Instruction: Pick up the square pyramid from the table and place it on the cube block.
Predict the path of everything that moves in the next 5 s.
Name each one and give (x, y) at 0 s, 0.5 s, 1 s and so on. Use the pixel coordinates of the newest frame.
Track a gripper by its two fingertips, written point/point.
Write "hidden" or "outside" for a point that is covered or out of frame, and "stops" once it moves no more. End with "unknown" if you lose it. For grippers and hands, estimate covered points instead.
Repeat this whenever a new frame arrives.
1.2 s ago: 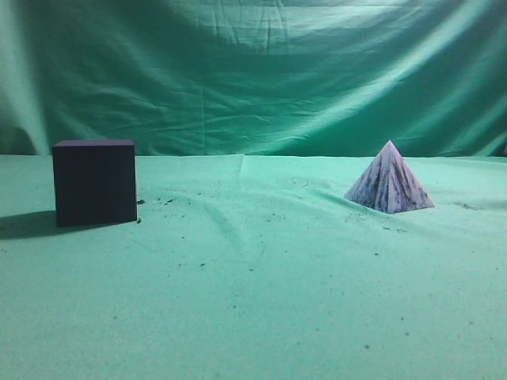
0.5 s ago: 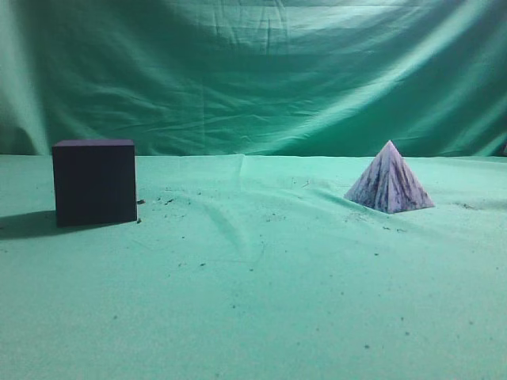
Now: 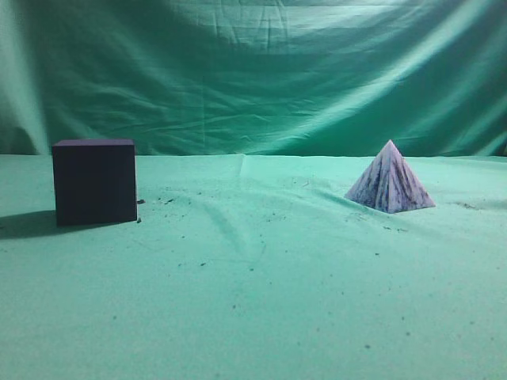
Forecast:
marbled square pyramid: (390, 183) (390, 183) (390, 183) (390, 183) (390, 183) (397, 185) (384, 110) (248, 66) (115, 72) (108, 111) (109, 114)
black robot gripper: outside outside outside (409, 100)/(450, 105) (350, 188)/(416, 182) (358, 200)/(411, 184) (351, 127)/(400, 107) (209, 78)/(268, 63) (70, 79)/(140, 70) (61, 115)/(130, 106) (54, 110)/(122, 101)

